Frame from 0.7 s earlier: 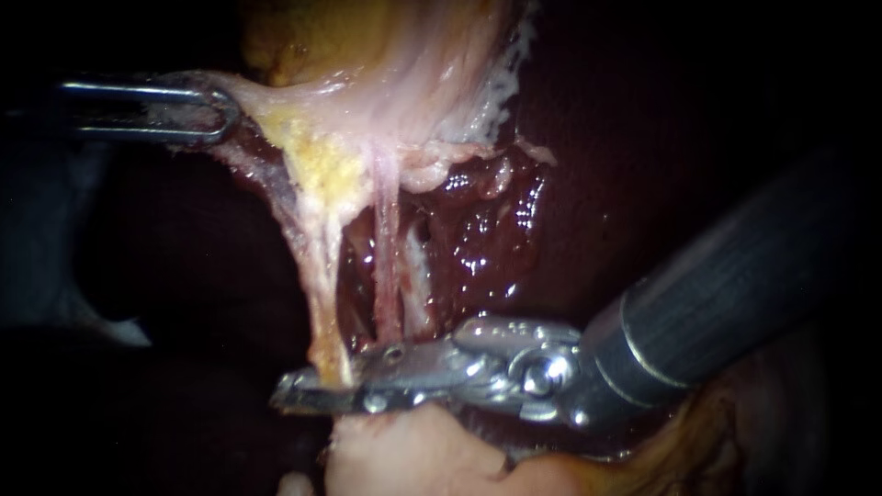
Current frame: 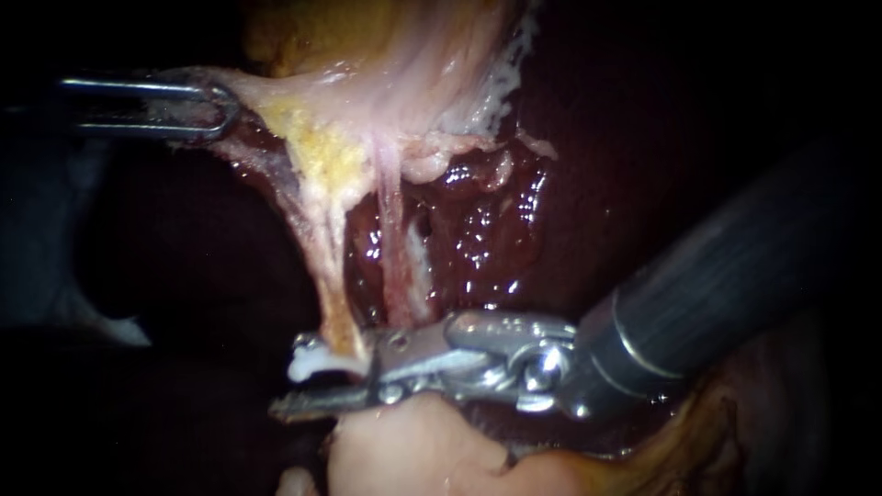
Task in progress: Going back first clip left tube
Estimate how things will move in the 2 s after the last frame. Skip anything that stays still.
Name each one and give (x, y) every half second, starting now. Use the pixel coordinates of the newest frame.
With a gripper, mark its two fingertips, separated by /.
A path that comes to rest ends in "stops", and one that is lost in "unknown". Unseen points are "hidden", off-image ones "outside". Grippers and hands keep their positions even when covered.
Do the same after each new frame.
white surgical clip: (327, 362) (334, 351) (333, 350) (345, 350) (356, 350)
gallbladder with duct and artery: (369, 105) (369, 105) (369, 105) (386, 107) (402, 110)
left gripper: (237, 113)/(230, 103) (237, 113)/(230, 103) (237, 113)/(230, 103) (265, 118)/(258, 107) (294, 123)/(287, 112)
right gripper: (296, 343)/(269, 411) (379, 296)/(365, 374) (489, 256)/(482, 343) (531, 241)/(526, 331) (532, 241)/(526, 331)

